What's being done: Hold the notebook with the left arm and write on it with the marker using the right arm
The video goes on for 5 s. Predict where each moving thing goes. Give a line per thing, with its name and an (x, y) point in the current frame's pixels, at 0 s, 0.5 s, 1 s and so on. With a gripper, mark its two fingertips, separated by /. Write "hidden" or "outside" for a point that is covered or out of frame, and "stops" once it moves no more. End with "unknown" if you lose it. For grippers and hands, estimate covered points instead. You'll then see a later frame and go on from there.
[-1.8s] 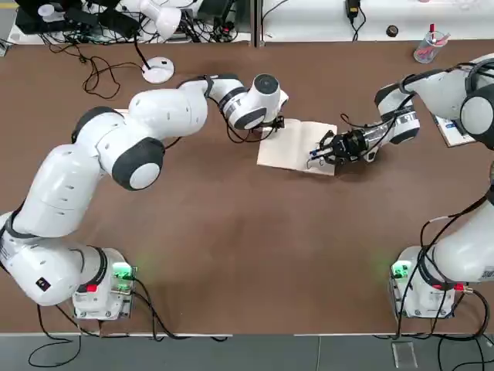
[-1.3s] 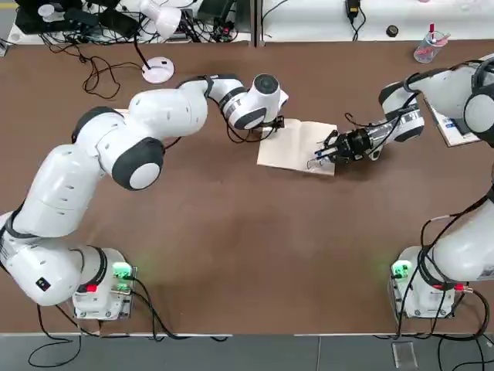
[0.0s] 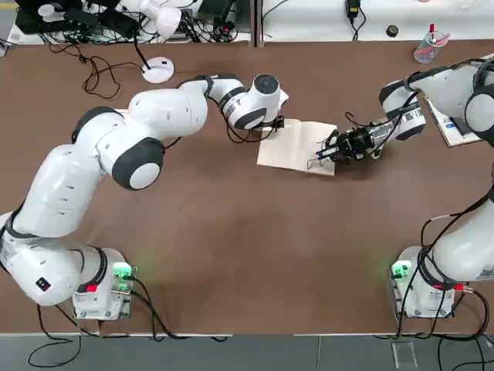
white and blue marker: (324, 152) (321, 152) (318, 152) (315, 152) (315, 149) (316, 146) (319, 141) (331, 131) (356, 124) (381, 115) (401, 110)
left gripper: (270, 126)/(275, 126) (270, 126)/(275, 126) (270, 126)/(275, 126) (270, 126)/(275, 126) (270, 126)/(275, 126) (270, 126)/(275, 126) (270, 126)/(275, 126) (270, 126)/(275, 126) (270, 126)/(275, 126) (271, 124)/(275, 124) (268, 113)/(273, 113)
right gripper: (322, 148)/(323, 157) (319, 148)/(320, 157) (316, 148)/(317, 157) (313, 148)/(314, 157) (313, 146)/(314, 154) (313, 143)/(315, 151) (316, 137)/(318, 145) (330, 128)/(332, 134) (354, 122)/(358, 127) (379, 114)/(384, 119) (400, 110)/(404, 114)

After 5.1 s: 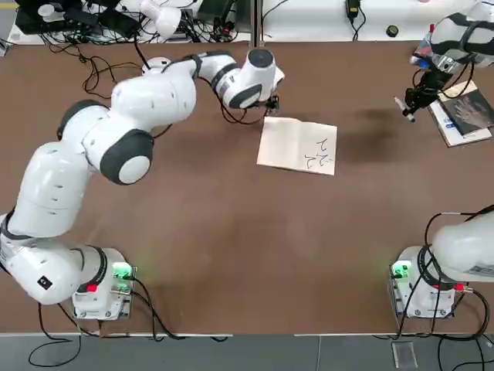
left gripper: (268, 111)/(272, 111) (257, 88)/(262, 88) (236, 66)/(242, 66) (200, 53)/(219, 56) (169, 45)/(197, 48) (145, 43)/(177, 45) (121, 41)/(157, 42) (107, 42)/(141, 44) (94, 49)/(126, 53) (81, 60)/(114, 64) (69, 62)/(103, 68)
right gripper: (404, 110)/(408, 114) (404, 111)/(409, 114) (404, 113)/(409, 117) (403, 114)/(408, 119) (401, 111)/(409, 115) (397, 101)/(412, 102) (394, 90)/(415, 89) (391, 72)/(417, 71) (407, 43)/(437, 41) (421, 26)/(455, 24) (428, 19)/(465, 17)

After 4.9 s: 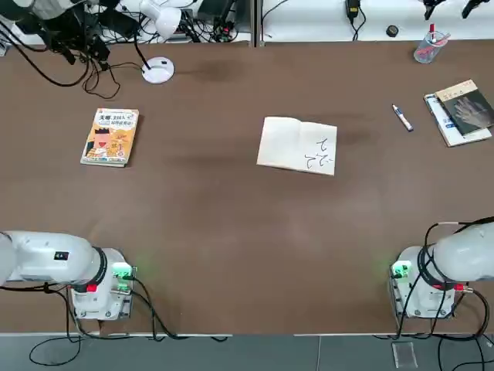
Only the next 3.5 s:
left gripper: (72, 63)/(105, 70) (60, 57)/(94, 64) (48, 50)/(84, 57) (40, 41)/(77, 45) (37, 39)/(74, 41) (38, 36)/(75, 38) (42, 34)/(79, 35) (45, 34)/(82, 34)

